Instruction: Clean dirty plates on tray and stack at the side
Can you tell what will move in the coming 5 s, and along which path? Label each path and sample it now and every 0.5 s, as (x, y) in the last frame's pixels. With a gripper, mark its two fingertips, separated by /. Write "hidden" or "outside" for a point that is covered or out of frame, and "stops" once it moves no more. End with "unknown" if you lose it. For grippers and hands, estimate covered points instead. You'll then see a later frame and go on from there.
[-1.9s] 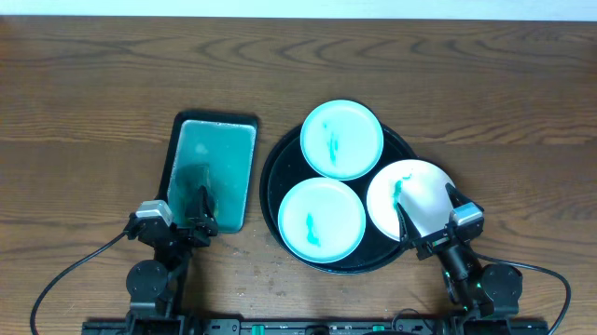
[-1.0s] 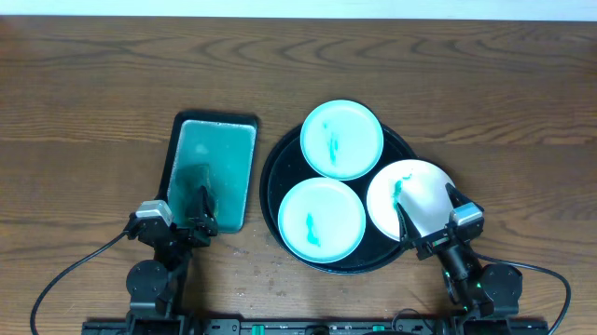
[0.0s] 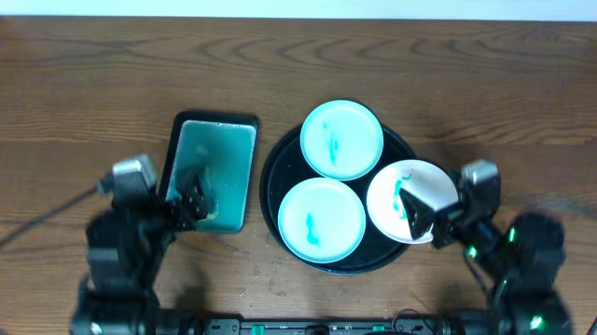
green and yellow sponge: (197, 198) (197, 198) (197, 198) (197, 198) (198, 199) (198, 201) (198, 194) (197, 186) (266, 183) (308, 209) (305, 218)
robot's left gripper: (157, 174)/(197, 167) (185, 199)/(228, 185) (189, 209)/(234, 195) (185, 188)/(231, 175) (184, 203)/(223, 191) (197, 202)/(206, 199) (200, 195)/(202, 194) (196, 183)/(199, 182) (266, 180)/(269, 180) (330, 223)/(332, 223) (292, 221)/(294, 221)
robot's right gripper: (402, 187)/(447, 171) (384, 153)/(415, 155) (348, 229)/(375, 227) (357, 232)/(362, 232) (360, 218)/(360, 218) stops

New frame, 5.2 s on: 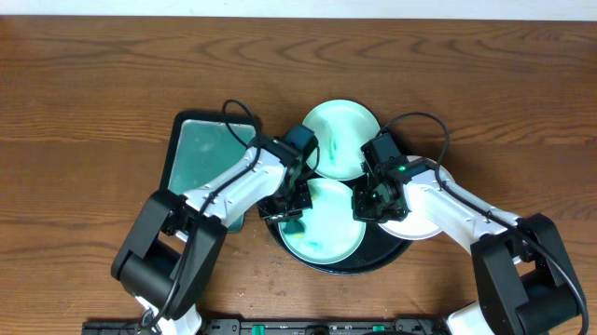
mint green plate: (322, 221) (322, 221) (322, 221) (316, 214) (320, 212) (323, 212) (321, 211) (319, 211) (319, 211) (304, 168) (264, 125)
mint green plate: (340, 140) (340, 140) (340, 140) (354, 140) (360, 138) stops
white plate: (411, 197) (411, 197) (411, 197) (409, 211) (412, 213) (412, 210) (412, 215) (411, 218) (413, 216) stops
green and yellow sponge: (296, 216) (332, 227) (316, 233) (292, 216) (319, 211) (333, 233) (293, 215) (233, 173) (199, 188) (195, 200) (195, 200)
robot's left gripper: (292, 219)/(295, 218) (336, 229)/(338, 228) (315, 236)/(317, 236) (279, 218)/(281, 218) (328, 210)/(330, 210) (337, 236)/(339, 236) (283, 216)/(285, 216) (224, 173)/(227, 173) (187, 191)/(197, 187) (160, 184)/(197, 168) (151, 182)/(190, 164)
robot's right gripper: (360, 214)/(362, 214) (360, 214)/(361, 214) (360, 214)/(361, 214) (357, 214)/(359, 215) (361, 215)/(362, 215) (363, 215)/(363, 215) (362, 216)/(362, 216) (361, 216)/(361, 216) (360, 211)/(361, 211) (361, 175)/(361, 175) (286, 111)/(286, 111)

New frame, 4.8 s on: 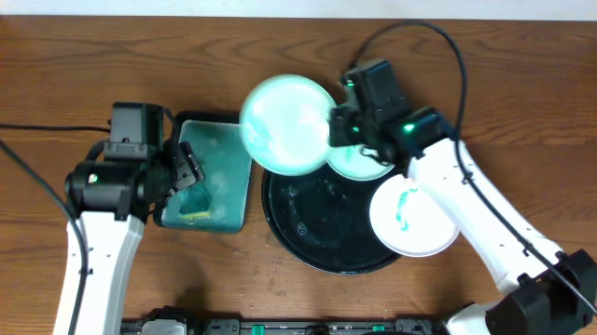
mint green plate: (289, 125) (227, 125) (214, 107) (207, 97) (219, 109) (236, 126) (280, 142) (364, 158) (449, 174) (483, 181) (485, 181)
mint green plate: (362, 140) (362, 140) (362, 140) (362, 140) (362, 140) (362, 140) (362, 140) (362, 140) (362, 140) (359, 135) (353, 128)
white plate: (415, 215) (417, 214) (417, 214) (417, 214) (416, 214) (416, 214) (415, 214) (413, 215) (412, 215) (403, 210) (390, 201)
robot's right gripper: (327, 117)/(327, 117) (260, 111)/(260, 111) (258, 86)/(258, 86) (249, 81)/(249, 81) (244, 75)/(244, 75) (264, 111)/(264, 111) (393, 89)/(393, 89) (542, 180)/(542, 180) (508, 184)/(519, 203) (443, 196)/(464, 206) (437, 215)/(437, 215)

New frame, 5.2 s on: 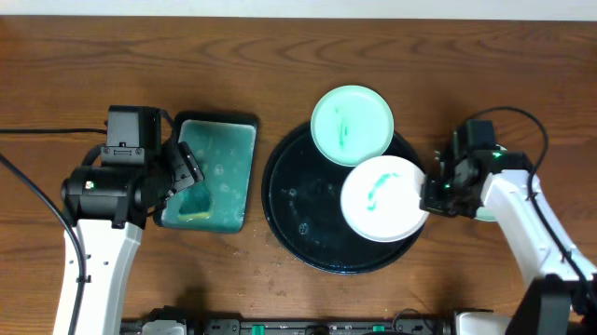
white plate: (385, 198) (343, 202) (342, 207) stops
green and yellow sponge: (195, 200) (195, 200) (195, 200) (195, 200) (195, 200) (195, 200) (195, 200) (195, 200) (197, 199) (203, 183) (257, 185)
robot's left gripper: (151, 181)/(190, 164) (151, 181)/(190, 164) (163, 188)/(199, 168) (170, 191)/(207, 174) (173, 194)/(210, 177) (179, 198)/(203, 188) (195, 196)/(197, 195) (179, 191)/(201, 183) (193, 199)/(195, 198) (197, 173)/(199, 172) (262, 177)/(264, 176)
robot's right gripper: (423, 205)/(423, 205) (380, 191)/(386, 190) (380, 188)/(394, 187) (377, 228)/(380, 229) (374, 197)/(385, 197) (374, 187)/(390, 185) (377, 200)/(394, 200) (382, 196)/(408, 199) (381, 198)/(407, 201) (376, 199)/(395, 201) (375, 208)/(375, 208)

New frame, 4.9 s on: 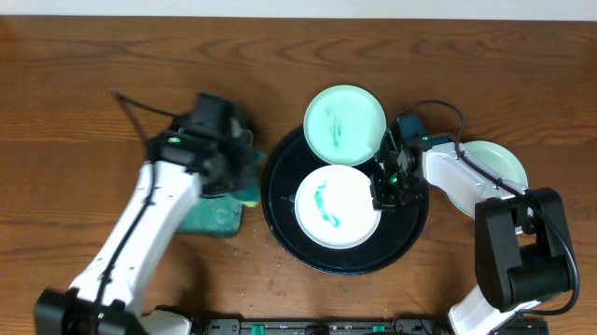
green and yellow sponge: (246, 182) (327, 199) (311, 207) (317, 197) (343, 225) (304, 215) (316, 220) (328, 226) (333, 210) (332, 197) (313, 208)
robot's left gripper: (247, 177)/(249, 177) (330, 195)/(332, 195) (302, 203)/(304, 202) (322, 196)/(324, 196) (348, 226)/(350, 226) (293, 208)/(295, 209) (332, 193)/(334, 193) (346, 223)/(348, 223) (294, 195)/(296, 196) (351, 199)/(353, 198) (307, 204)/(309, 204)

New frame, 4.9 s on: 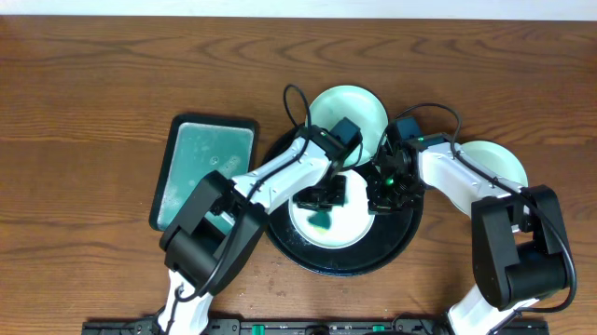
white plate: (331, 207) (332, 207) (332, 207) (337, 202) (261, 115) (212, 129) (198, 106) (193, 99) (194, 99) (246, 134) (401, 146)
green and yellow sponge: (322, 212) (279, 190) (200, 173) (198, 195) stops
robot's left gripper: (319, 209)/(321, 209) (273, 183)/(275, 183) (193, 170)/(195, 169) (178, 178)/(207, 162) (153, 178)/(190, 158) stops
robot's right gripper: (371, 212)/(371, 212) (371, 212)/(371, 212) (372, 209)/(372, 209) (376, 195)/(376, 195) (302, 110)/(302, 110) (254, 110)/(254, 110) (247, 89)/(247, 89) (238, 88)/(238, 88) (240, 88)/(240, 88) (287, 112)/(287, 112) (481, 130)/(481, 130)

